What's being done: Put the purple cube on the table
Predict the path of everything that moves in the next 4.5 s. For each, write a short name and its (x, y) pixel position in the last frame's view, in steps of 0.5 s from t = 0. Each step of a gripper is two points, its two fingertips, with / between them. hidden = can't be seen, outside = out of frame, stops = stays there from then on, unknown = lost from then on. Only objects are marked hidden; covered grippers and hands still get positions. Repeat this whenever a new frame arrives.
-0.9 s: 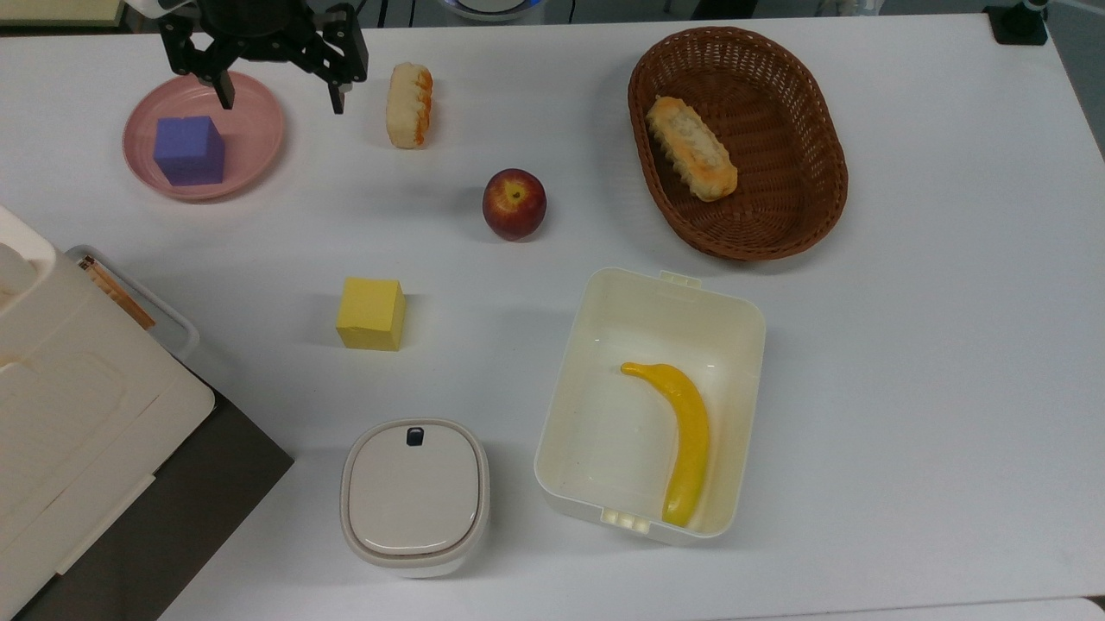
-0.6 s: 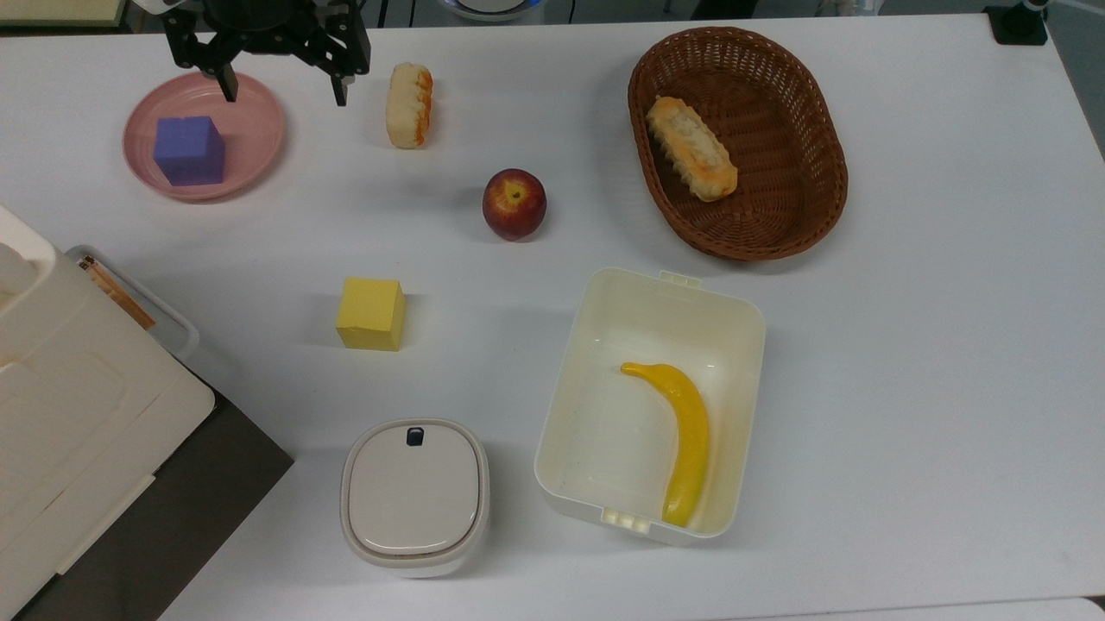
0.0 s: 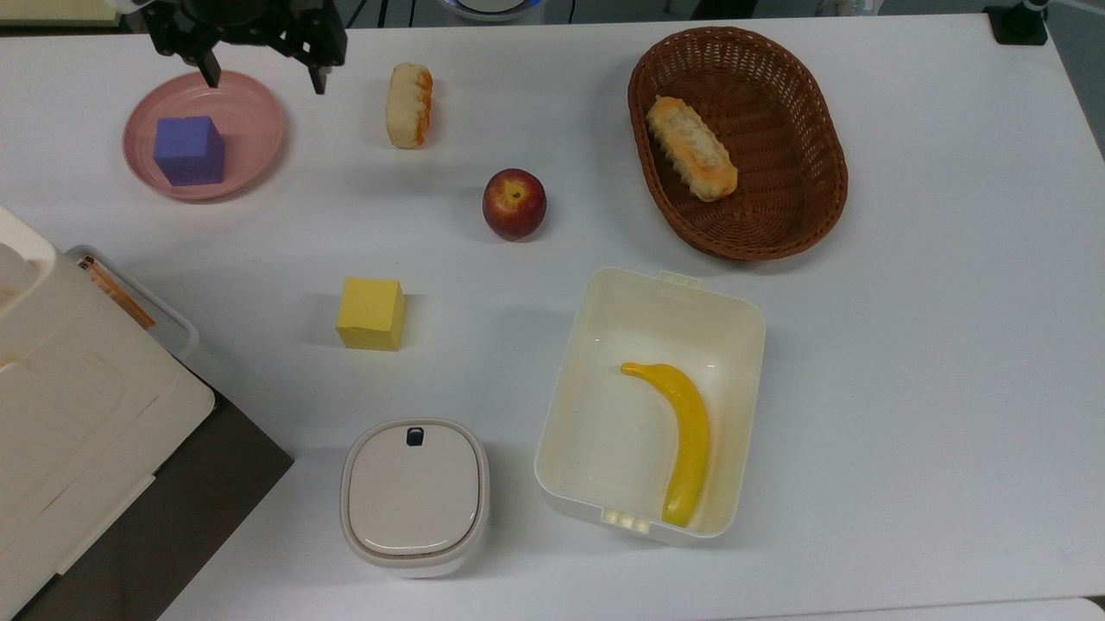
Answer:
purple cube: (188, 150) (188, 150) (188, 150) (188, 150) (188, 150) (184, 150) (183, 145) (244, 161) (332, 203) (387, 247)
gripper: (218, 79)/(315, 85) (185, 84)/(271, 95) (154, 106)/(233, 101) (138, 128)/(213, 119) (143, 146)/(216, 138) (153, 143)/(196, 137) (154, 139)/(194, 134) (218, 147)/(259, 140) (291, 173)/(345, 168) (313, 167)/(397, 160)

